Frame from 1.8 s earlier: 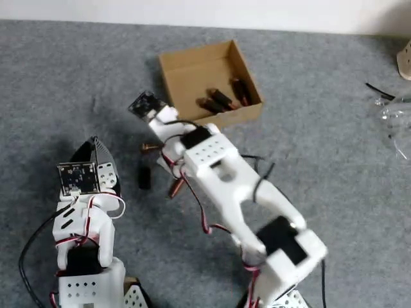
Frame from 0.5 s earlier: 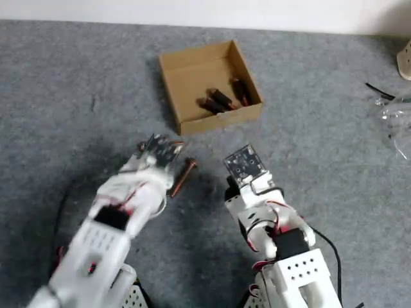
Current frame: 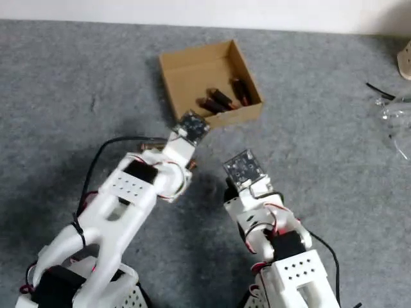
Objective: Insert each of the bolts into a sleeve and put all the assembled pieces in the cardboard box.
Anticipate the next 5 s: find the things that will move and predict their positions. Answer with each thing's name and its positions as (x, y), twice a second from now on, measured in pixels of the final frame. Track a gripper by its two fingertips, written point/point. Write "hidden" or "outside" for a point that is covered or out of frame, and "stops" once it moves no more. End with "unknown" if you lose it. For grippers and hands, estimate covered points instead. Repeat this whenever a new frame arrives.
copper bolt: (183, 178) hidden (183, 178) (183, 178) (183, 178) (183, 178) (183, 178) (180, 175) hidden hidden (139, 151)
left gripper: (166, 169)/(180, 177) (173, 170)/(189, 181) (175, 171)/(191, 181) (176, 171)/(191, 181) (175, 171)/(191, 181) (178, 172)/(189, 180) (180, 174)/(187, 178) (178, 171)/(185, 175) (166, 170)/(172, 174) (155, 167)/(162, 170) (141, 154)/(149, 154)

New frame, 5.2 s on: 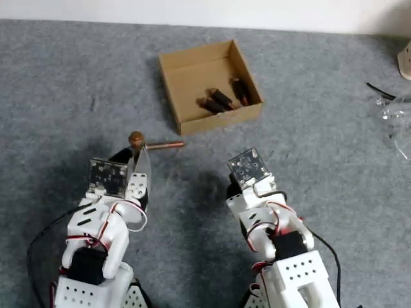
copper bolt: (139, 151) (137, 143) (168, 149) (185, 156) (188, 157) (191, 157) (193, 158) (192, 158) (191, 159) (189, 160) (202, 173)
black sleeve: (235, 180) (238, 172) (209, 183) (209, 183) (209, 185) (209, 186) (209, 188) (209, 186) (208, 184) stops
left gripper: (135, 147)/(143, 146) (132, 137)/(141, 134) (163, 144)/(171, 141) (180, 151)/(188, 148) (182, 151)/(191, 148) (185, 152)/(194, 149) (187, 153)/(196, 150) (187, 153)/(196, 150) (186, 153)/(195, 151) (184, 153)/(192, 151) (195, 166)/(204, 164)
right gripper: (230, 184)/(240, 178) (230, 173)/(242, 166) (201, 184)/(213, 175) (201, 184)/(213, 175) (201, 186)/(213, 177) (202, 187)/(213, 178) (202, 189)/(214, 180) (201, 187)/(213, 178) stops

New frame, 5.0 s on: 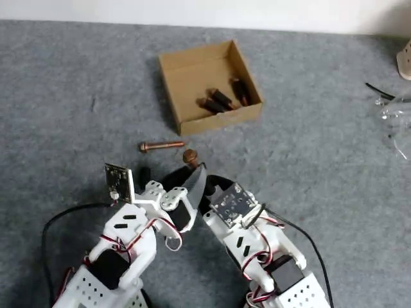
copper bolt: (202, 173) (202, 174) (209, 182) (223, 185) (223, 186) (228, 182) (233, 178) (236, 177) (236, 170) (234, 154) (238, 109)
black sleeve: (206, 184) (207, 183) (207, 182) (221, 183) (220, 183) (226, 178) (231, 175) (234, 173) (235, 167) (233, 153) (231, 130)
left gripper: (195, 166)/(204, 164) (195, 167)/(204, 164) (195, 170)/(227, 172) (191, 164)/(222, 167) (146, 146)/(162, 140) (133, 142)/(142, 140) (124, 141)/(127, 140) (119, 141)/(123, 140) (116, 140)/(120, 139) stops
right gripper: (199, 185)/(211, 176) (200, 184)/(211, 175) (201, 184)/(213, 175) (211, 179)/(225, 171) (210, 179)/(224, 171) (216, 173)/(230, 166) (222, 169)/(235, 162) (225, 167)/(238, 161) (225, 162)/(239, 156) (224, 151)/(238, 145) (231, 112)/(243, 108)

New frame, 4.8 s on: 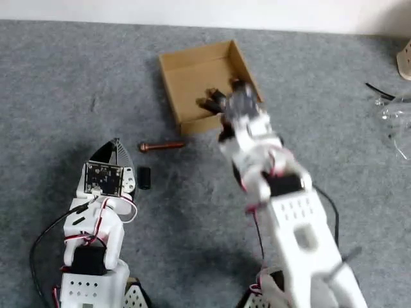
copper bolt: (231, 130) (249, 76) (238, 65) hidden hidden hidden (224, 96) hidden hidden hidden (224, 96)
black sleeve: (231, 130) hidden hidden hidden hidden hidden (221, 92) hidden hidden hidden (221, 92)
right gripper: (222, 132)/(236, 127) (243, 82)/(255, 78) (233, 71)/(245, 67) (228, 81)/(240, 77) (225, 89)/(238, 83) (232, 82)/(250, 77) (225, 82)/(246, 77) (198, 93)/(219, 83) (171, 103)/(191, 90) (168, 102)/(197, 84) (208, 156)/(238, 138)

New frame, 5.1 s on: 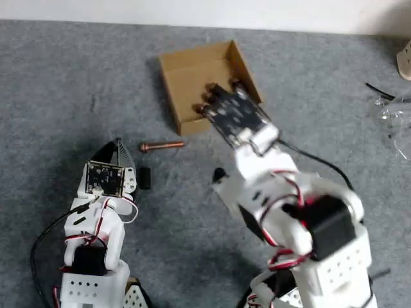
left gripper: (116, 139)/(120, 139) (116, 139)/(120, 139) (116, 139)/(120, 139) (116, 139)/(120, 139) (80, 141)/(85, 140) (15, 191)/(20, 189) (13, 230)/(17, 227) (19, 233)/(23, 230) (20, 233)/(24, 230) (20, 233)/(24, 230) (23, 234)/(27, 231)
right gripper: (217, 169)/(247, 153) (249, 165)/(274, 153) (242, 169)/(265, 159) (236, 172)/(258, 163) (227, 175)/(247, 164) (227, 173)/(247, 162) (236, 168)/(256, 160) (232, 169)/(236, 168) (239, 179)/(244, 179) (246, 190)/(251, 189) (244, 188)/(252, 185)

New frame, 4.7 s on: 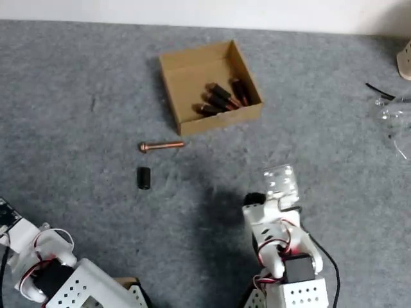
left gripper: (21, 233)/(24, 230) (25, 235)/(29, 232) (29, 237)/(33, 234) stops
right gripper: (249, 194)/(254, 193) (240, 184)/(251, 180) (225, 176)/(241, 169) (187, 176)/(204, 170) (148, 176)/(167, 171) (138, 178)/(157, 173) (134, 178)/(154, 173) (135, 176)/(155, 172) (137, 175)/(156, 172) (137, 178)/(155, 176) (137, 179)/(153, 177)

